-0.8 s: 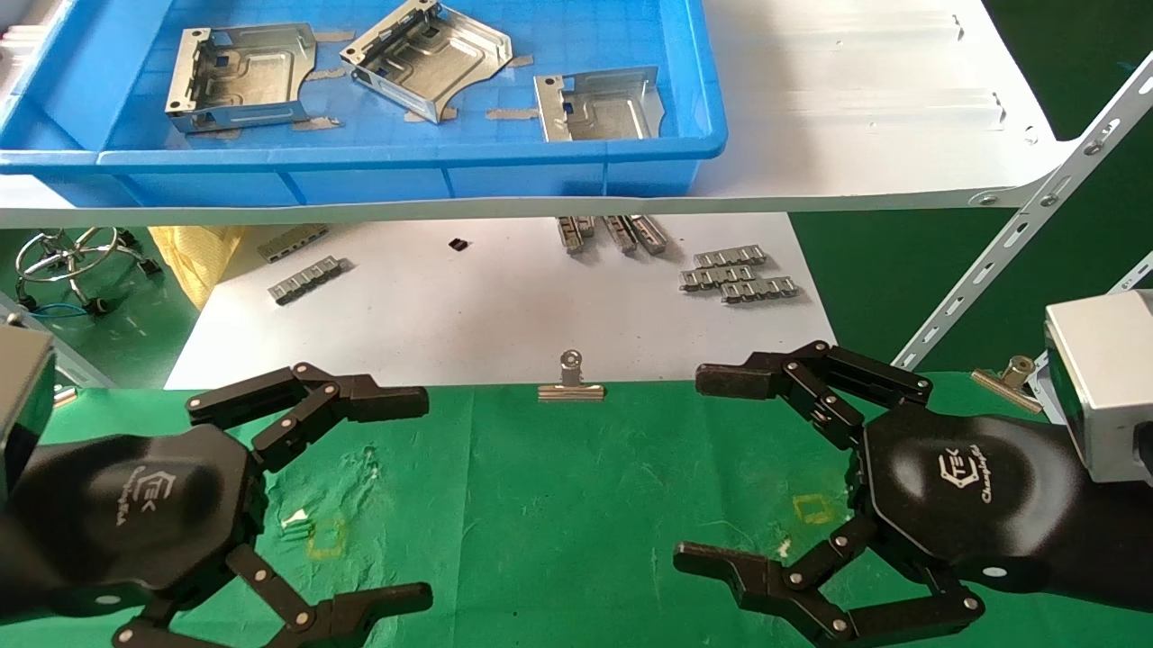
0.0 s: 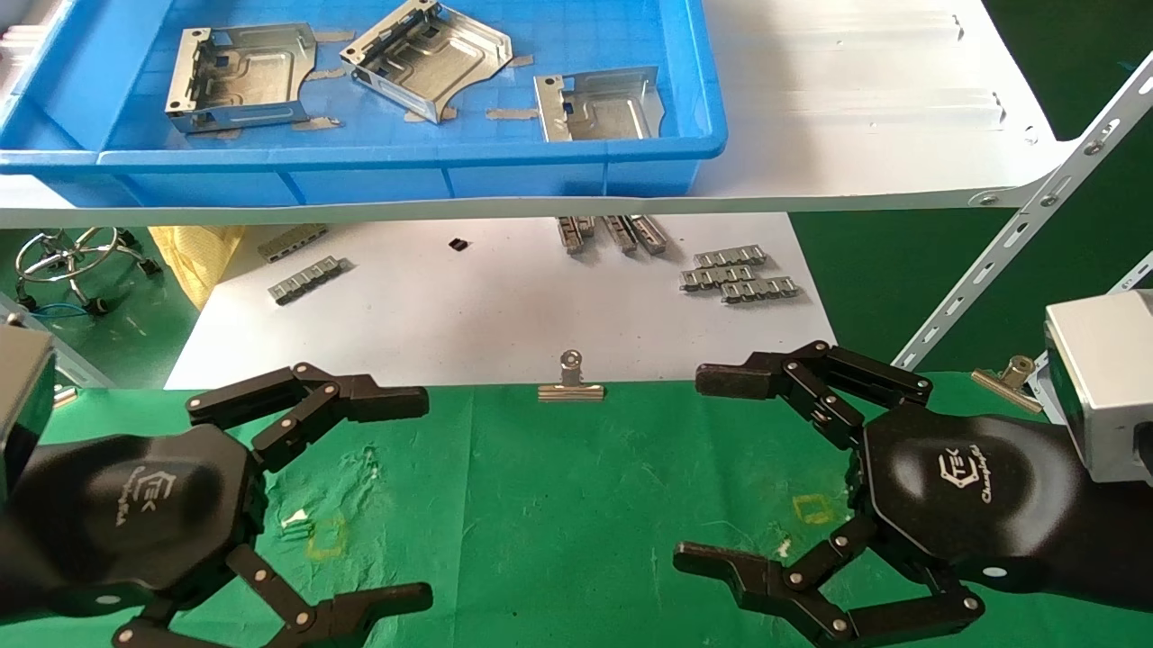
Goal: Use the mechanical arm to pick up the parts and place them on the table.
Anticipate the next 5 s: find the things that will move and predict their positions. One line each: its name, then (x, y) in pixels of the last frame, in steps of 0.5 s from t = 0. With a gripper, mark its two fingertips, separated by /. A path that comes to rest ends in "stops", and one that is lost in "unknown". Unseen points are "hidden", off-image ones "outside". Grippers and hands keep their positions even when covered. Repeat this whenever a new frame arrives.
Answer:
silver metal bracket: (427, 58) (427, 58) (427, 58) (427, 58) (427, 58) (427, 58) (427, 58) (427, 58) (427, 54) (416, 20) (434, 60)
robot's left gripper: (433, 561)/(426, 404) (433, 561)/(426, 404) (433, 561)/(426, 404) (433, 561)/(426, 404) (448, 424)/(427, 289) (472, 49)/outside (445, 11)/outside (444, 31)/outside (434, 29)/(394, 3) outside outside
robot's right gripper: (749, 533)/(752, 394) (748, 530)/(750, 396) (735, 512)/(739, 406) (722, 477)/(724, 431) (720, 459)/(720, 448) (720, 457)/(720, 450) (720, 457)/(720, 450) (720, 465)/(721, 442) (726, 493)/(730, 419) (742, 522)/(745, 400) (749, 532)/(751, 394)

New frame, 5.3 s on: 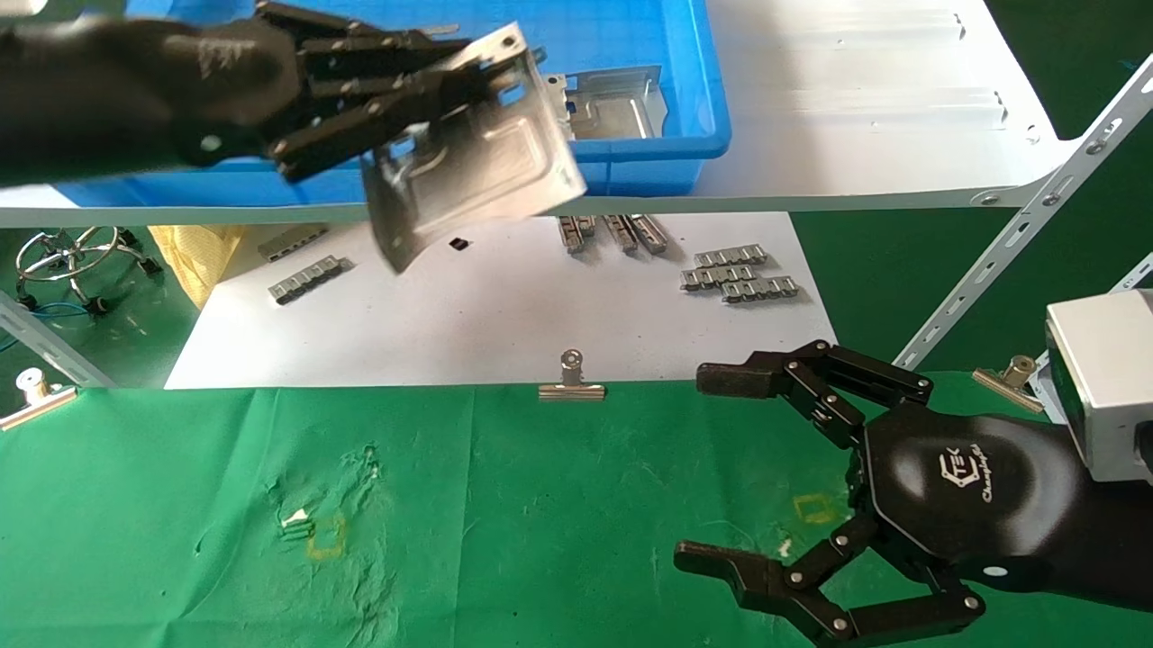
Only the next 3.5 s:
silver metal bracket: (472, 149) (366, 405) (352, 448) (337, 491) (326, 526) stops
robot's left gripper: (460, 15)/(454, 1) (404, 284)/(401, 268) (367, 460)/(368, 447) (348, 475)/(350, 461) (358, 446)/(352, 416) (361, 453)/(340, 394) (376, 451)/(352, 369) (394, 452)/(372, 356)

